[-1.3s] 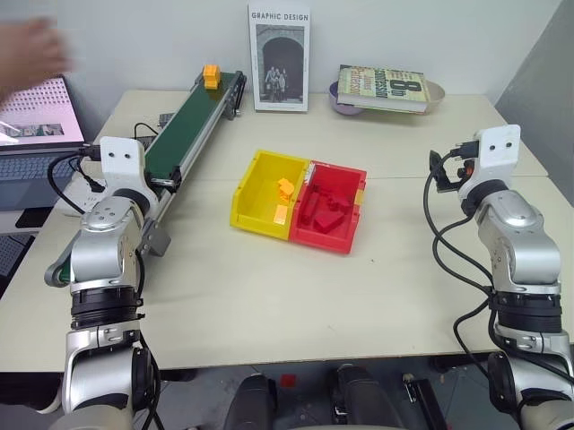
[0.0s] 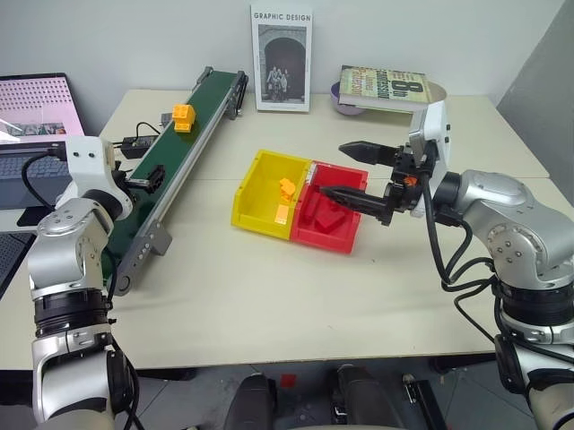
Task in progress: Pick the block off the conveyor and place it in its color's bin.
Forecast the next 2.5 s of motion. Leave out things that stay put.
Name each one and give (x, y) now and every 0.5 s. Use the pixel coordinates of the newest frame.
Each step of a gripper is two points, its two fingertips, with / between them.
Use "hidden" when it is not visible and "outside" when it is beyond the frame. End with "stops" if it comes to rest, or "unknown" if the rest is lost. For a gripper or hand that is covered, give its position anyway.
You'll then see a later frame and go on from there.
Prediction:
yellow-orange toy block: (183, 117) (168, 138) (150, 161) (128, 187) (117, 190) (261, 168)
left gripper: (109, 166)/(161, 167) (115, 165)/(164, 166) (120, 169)/(162, 171) (117, 185)/(146, 183) (108, 185)/(139, 181) (257, 161)/(284, 171)
right gripper: (319, 189)/(338, 148) (315, 195)/(332, 151) (311, 199)/(327, 153) (310, 193)/(327, 147) (310, 191)/(327, 146) (336, 228)/(363, 186)

